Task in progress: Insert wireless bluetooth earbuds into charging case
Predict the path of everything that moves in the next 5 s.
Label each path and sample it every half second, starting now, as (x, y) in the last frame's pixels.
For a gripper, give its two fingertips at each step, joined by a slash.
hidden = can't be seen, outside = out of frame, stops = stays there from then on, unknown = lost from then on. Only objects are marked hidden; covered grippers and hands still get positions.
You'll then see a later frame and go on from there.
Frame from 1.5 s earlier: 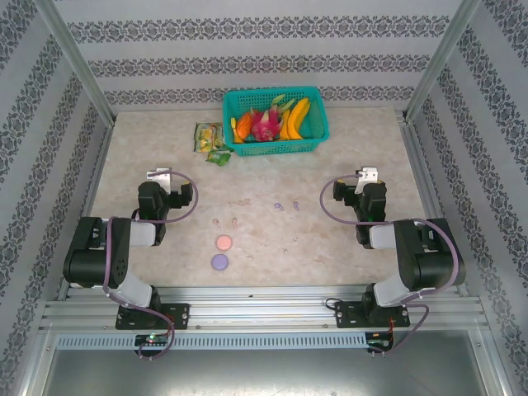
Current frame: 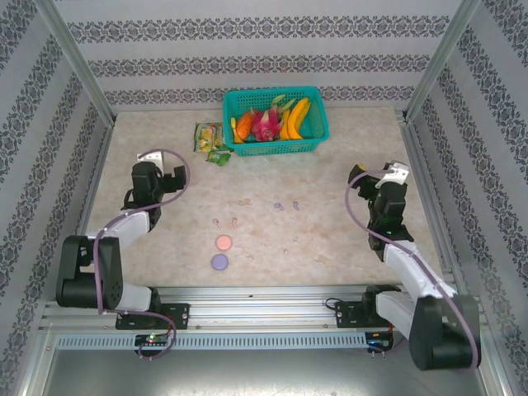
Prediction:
robot's left gripper: (150, 168)/(179, 166) (152, 177)/(178, 164) (160, 181)/(184, 166) (155, 179)/(181, 165) (147, 183)/(170, 167) (145, 185)/(168, 168) (147, 186)/(170, 169) (148, 186)/(170, 169) (148, 186)/(170, 169) (148, 186)/(170, 169) (149, 177)/(171, 160)
robot's right gripper: (362, 164)/(390, 174) (308, 185)/(330, 191) (238, 234)/(264, 237) (209, 247)/(236, 255) (206, 251)/(231, 261) (208, 257)/(230, 266) (210, 257)/(230, 265) (208, 257)/(227, 265) (211, 259)/(226, 265) (211, 261)/(225, 266) (228, 258)/(243, 263)

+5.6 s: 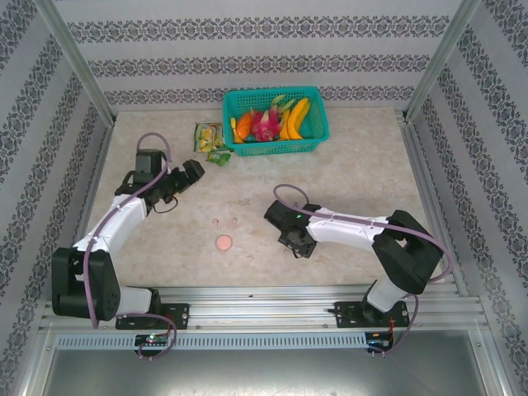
purple round charging case: hidden hidden hidden (315, 224) (315, 223) (314, 222) hidden hidden hidden hidden (304, 221)
robot's left gripper: (181, 186)/(201, 170) (223, 208)/(243, 197) (260, 219)/(280, 216) (288, 221)/(303, 222) (300, 217)/(311, 218) (305, 220)/(316, 221) (308, 216)/(318, 216) (311, 213)/(319, 214) (314, 212)/(319, 212) (316, 211)/(320, 211) (305, 221)/(308, 221)
robot's right gripper: (288, 239)/(301, 247) (304, 232)/(315, 242) (308, 224)/(318, 235) (312, 216)/(321, 228) (311, 214)/(320, 227) (309, 208)/(317, 222) (309, 207)/(316, 221) (309, 206)/(316, 220) (310, 205)/(317, 219) (310, 203)/(318, 219) (327, 183)/(335, 205)

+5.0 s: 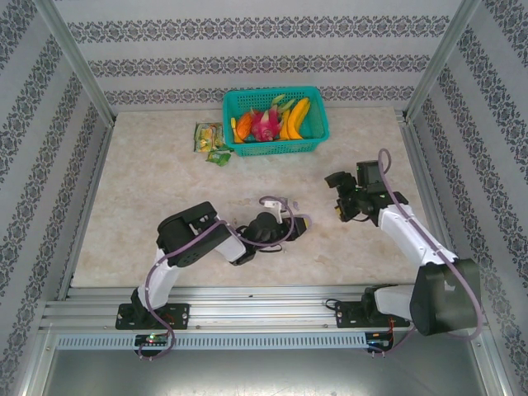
purple round charging case: (304, 221) (279, 196) (269, 198) (269, 198) (270, 196) (272, 195) stops
robot's left gripper: (305, 221)/(308, 221) (279, 195)/(282, 196) (269, 197)/(272, 198) (270, 197)/(272, 198) (270, 196)/(273, 196) stops
robot's right gripper: (327, 182)/(335, 205) (314, 184)/(325, 197) (281, 202)/(294, 206) (277, 199)/(288, 203) (276, 195)/(287, 200) (282, 195)/(292, 201) (289, 187)/(296, 201) (274, 177)/(277, 196) (266, 179)/(269, 194) stops

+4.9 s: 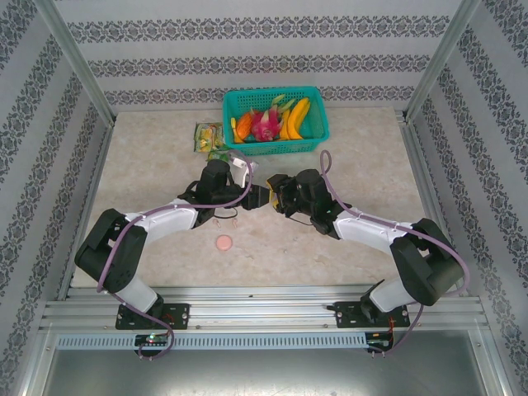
purple round charging case: (275, 196) (274, 196) (274, 196) (273, 195) (272, 194) (272, 192) (271, 190) (271, 187) stops
robot's left gripper: (270, 192)/(274, 194) (270, 192)/(274, 194) (270, 192)/(274, 194) (269, 191)/(274, 193) (269, 191)/(273, 192) (267, 187)/(270, 188) (269, 185)/(272, 186) (270, 186)/(272, 187) (269, 184)/(271, 185) (269, 184)/(271, 185) (267, 180)/(270, 181)
robot's right gripper: (267, 181)/(269, 193) (267, 181)/(270, 193) (268, 181)/(270, 193) (268, 180)/(270, 191) (268, 180)/(270, 191) (298, 170)/(301, 189) (291, 186)/(300, 192) (276, 189)/(286, 192) (278, 185)/(287, 189) (276, 187)/(285, 191) (292, 171)/(300, 183)

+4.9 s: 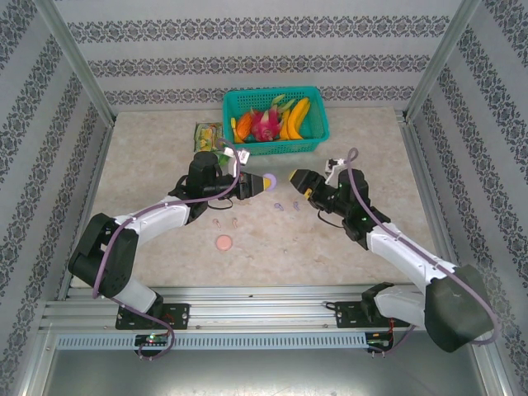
robot's right gripper: (290, 174)/(299, 184) (273, 173)/(281, 189) (266, 173)/(271, 184) (266, 172)/(270, 184) (266, 173)/(270, 184) (267, 171)/(272, 185) (296, 169)/(307, 179) (286, 187)/(298, 190) (280, 186)/(291, 189) (285, 183)/(295, 187) (291, 187)/(300, 191)

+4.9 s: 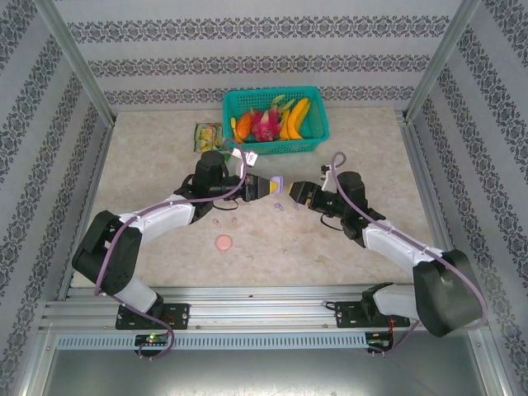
robot's left gripper: (275, 184)/(277, 185) (276, 184)/(278, 185) (277, 184)/(279, 185) (277, 184)/(279, 185) (277, 184)/(279, 185) (276, 184)/(281, 186) (264, 177)/(278, 183) (244, 162)/(266, 176) (243, 162)/(262, 181) (255, 180)/(270, 196) (263, 189)/(274, 200)
robot's right gripper: (289, 186)/(298, 190) (288, 192)/(294, 193) (282, 189)/(288, 190) (281, 188)/(286, 188) (280, 186)/(284, 187) (279, 186)/(280, 186) (283, 187)/(284, 187) (284, 178)/(284, 178) (285, 180)/(285, 180) (282, 176)/(283, 176) (282, 181)/(282, 181)

